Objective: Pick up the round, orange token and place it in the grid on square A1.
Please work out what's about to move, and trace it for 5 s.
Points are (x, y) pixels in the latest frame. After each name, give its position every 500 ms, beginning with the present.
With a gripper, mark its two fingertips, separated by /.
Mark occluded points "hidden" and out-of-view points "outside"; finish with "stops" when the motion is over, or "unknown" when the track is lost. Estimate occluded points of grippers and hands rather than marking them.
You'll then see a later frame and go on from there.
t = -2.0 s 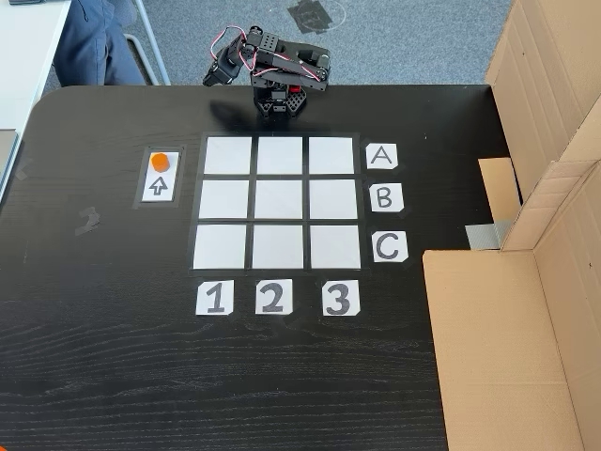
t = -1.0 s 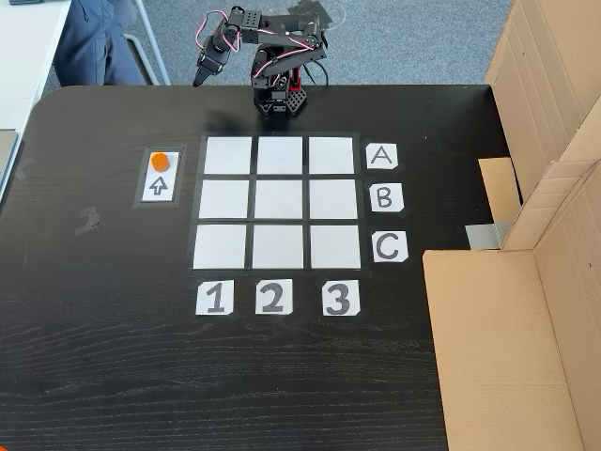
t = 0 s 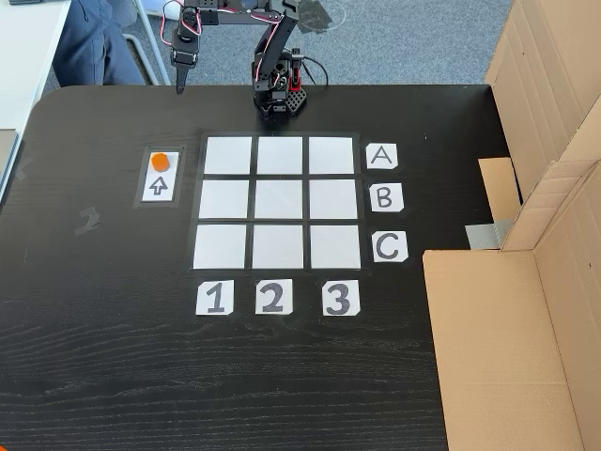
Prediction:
gripper: (180, 85)/(181, 70) (171, 99)/(170, 85) (169, 120)/(167, 105) (168, 137)/(165, 121) (164, 147)/(161, 129) (166, 155)/(162, 137) (161, 158)/(157, 140) (161, 160)/(157, 141) (164, 161)/(160, 145) (164, 161)/(160, 147) (161, 162)/(159, 151)

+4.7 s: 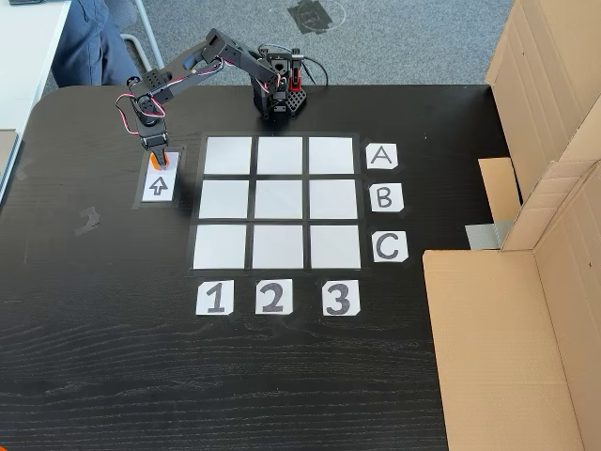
round orange token: (159, 161) (152, 152) (146, 143) (157, 130) (180, 114) (199, 117) (216, 125) (227, 133) (227, 141) (227, 146) (228, 148)
gripper: (164, 161)/(161, 149) (161, 161)/(158, 151) (152, 152)/(150, 142) (158, 130)/(155, 121) (186, 115)/(184, 105) (213, 115)/(210, 105) (233, 124)/(228, 115) (232, 136)/(226, 127) (233, 144)/(226, 135) stops

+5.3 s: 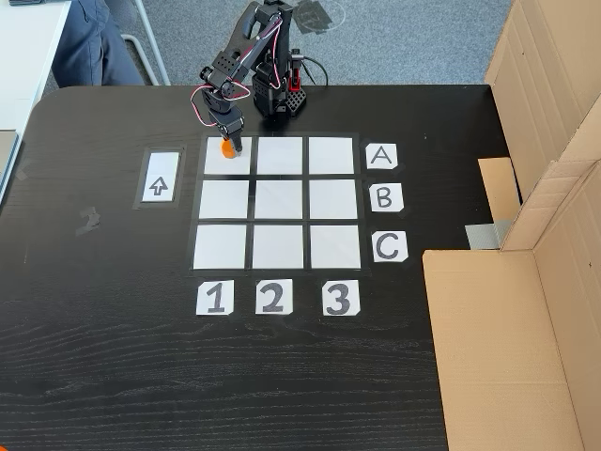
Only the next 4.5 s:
gripper: (235, 148)/(226, 137) (232, 147)/(221, 135) (212, 142)/(199, 126) (167, 104)/(162, 87) (163, 48)/(166, 32) (183, 39)/(188, 28) (195, 59)/(198, 51) (201, 75)/(204, 69) (202, 82)/(203, 80) (202, 84)/(202, 84)

